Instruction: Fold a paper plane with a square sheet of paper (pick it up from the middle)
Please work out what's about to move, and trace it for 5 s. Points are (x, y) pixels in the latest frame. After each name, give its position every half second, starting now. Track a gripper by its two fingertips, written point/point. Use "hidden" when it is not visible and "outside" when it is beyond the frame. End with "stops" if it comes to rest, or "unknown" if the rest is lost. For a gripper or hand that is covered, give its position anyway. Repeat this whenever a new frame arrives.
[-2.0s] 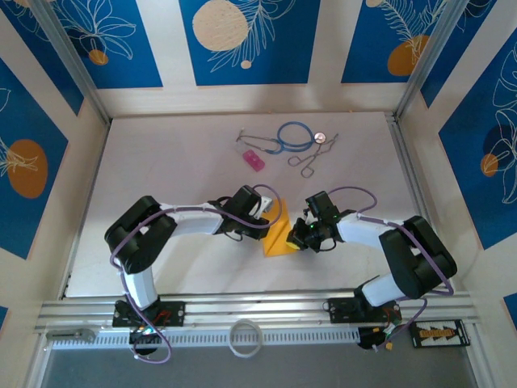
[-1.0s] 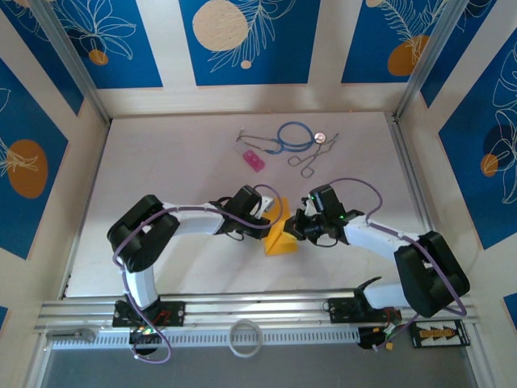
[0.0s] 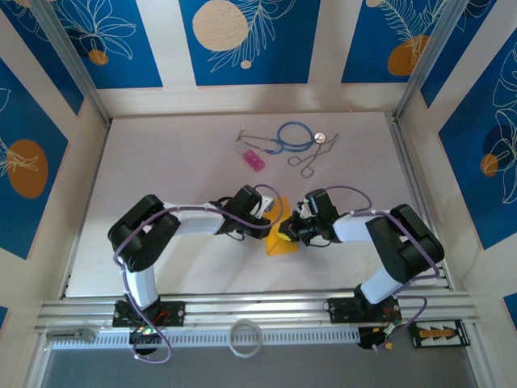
robot's left gripper: (268, 230)/(268, 230) (268, 230)/(268, 230) (268, 230)/(268, 230) (268, 230)/(268, 230) (268, 230)/(268, 230) (268, 230)/(268, 230) (268, 230)/(268, 230) (264, 228)/(269, 230) (272, 227)/(272, 227) (280, 241)/(280, 241) (278, 245)/(278, 245)
robot's right gripper: (278, 232)/(278, 232) (280, 231)/(280, 232) (283, 227)/(283, 228) (285, 222)/(285, 223) (291, 222)/(291, 222) (291, 218)/(291, 218) (282, 228)/(282, 229) stops

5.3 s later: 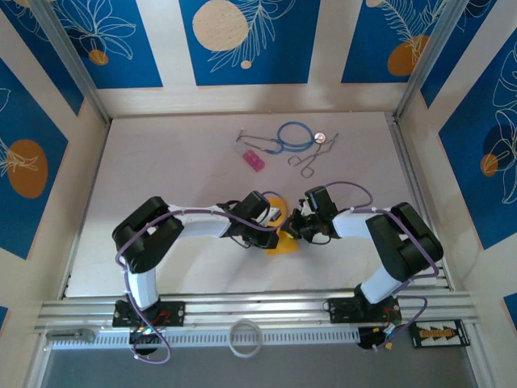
robot's left gripper: (276, 246)/(276, 246) (275, 248)/(275, 248) (269, 252)/(269, 252) (261, 253)/(261, 253) (275, 241)/(275, 241) (271, 244)/(271, 244) stops
robot's right gripper: (282, 230)/(282, 230) (282, 230)/(282, 230) (281, 231)/(282, 231) (281, 231)/(281, 231) (281, 231)/(281, 231) (283, 229)/(283, 230) (277, 236)/(278, 236) (286, 229)/(287, 229) (294, 217)/(295, 218) (284, 227)/(284, 227) (282, 222)/(282, 223)

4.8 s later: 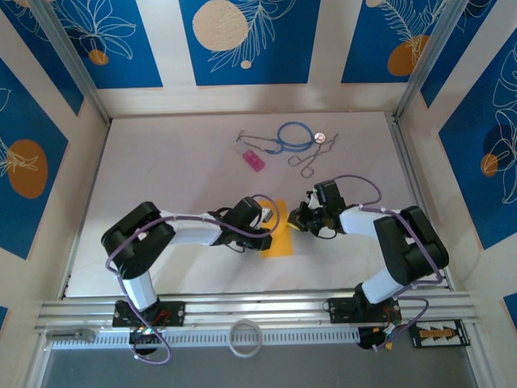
robot's left gripper: (269, 245)/(269, 245) (269, 246)/(269, 246) (270, 244)/(270, 244) (280, 241)/(280, 241) (277, 244)/(277, 244) (265, 253)/(266, 253) (256, 259)/(257, 259) (267, 244)/(267, 244) stops
robot's right gripper: (288, 221)/(288, 222) (282, 229)/(282, 229) (282, 229)/(282, 229) (282, 229)/(282, 229) (281, 230)/(282, 230) (281, 230)/(282, 230) (281, 230)/(282, 230) (281, 229)/(282, 230) (276, 232)/(276, 232) (279, 235)/(279, 235) (292, 223)/(293, 223)

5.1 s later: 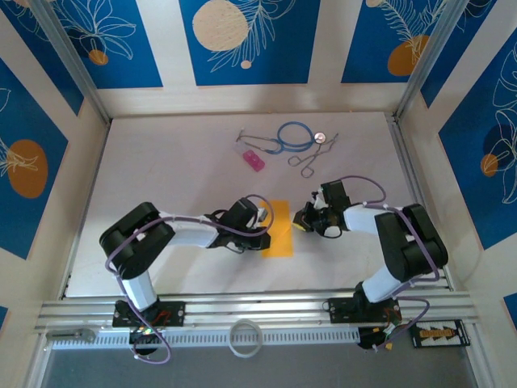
robot's left gripper: (269, 245)/(269, 245) (267, 234)/(268, 234) (264, 237)/(264, 237) stops
robot's right gripper: (294, 222)/(294, 222) (294, 236)/(297, 238) (290, 247)/(295, 251) (288, 251)/(294, 255) (285, 251)/(291, 255) (276, 237)/(285, 243) (277, 231)/(285, 237) (277, 226)/(285, 232) (278, 226)/(284, 231) (281, 227)/(284, 230) (283, 228)/(283, 229)

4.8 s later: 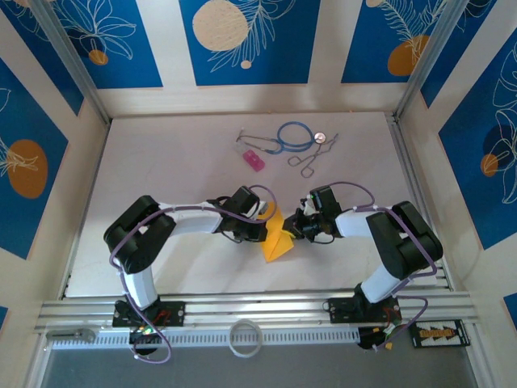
orange folded paper: (273, 231) (277, 227) (297, 208) (298, 217) (268, 229) stops
robot's left gripper: (264, 238)/(264, 238) (252, 229)/(256, 229) (217, 213)/(232, 214) (186, 213)/(210, 213) (177, 215)/(206, 214) (200, 222)/(224, 221) (233, 227)/(244, 224) (242, 232)/(252, 229) (251, 233)/(258, 231) stops
robot's right gripper: (282, 229)/(283, 230) (287, 225)/(287, 225) (302, 207)/(302, 207) (296, 212)/(297, 212) (252, 231)/(260, 227) (281, 222)/(285, 224) (279, 228)/(280, 229) (279, 234)/(279, 234) stops

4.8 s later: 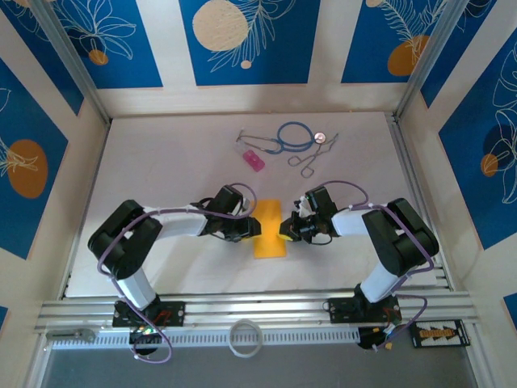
robot's right gripper: (279, 234)/(279, 234) (279, 234)/(279, 234) (279, 233)/(280, 234) (275, 226)/(284, 226) (263, 256)/(271, 245) (260, 255)/(267, 243) (261, 251)/(267, 241) (262, 248)/(268, 240) (262, 246)/(268, 239) (264, 244)/(266, 242) (265, 244)/(265, 244)

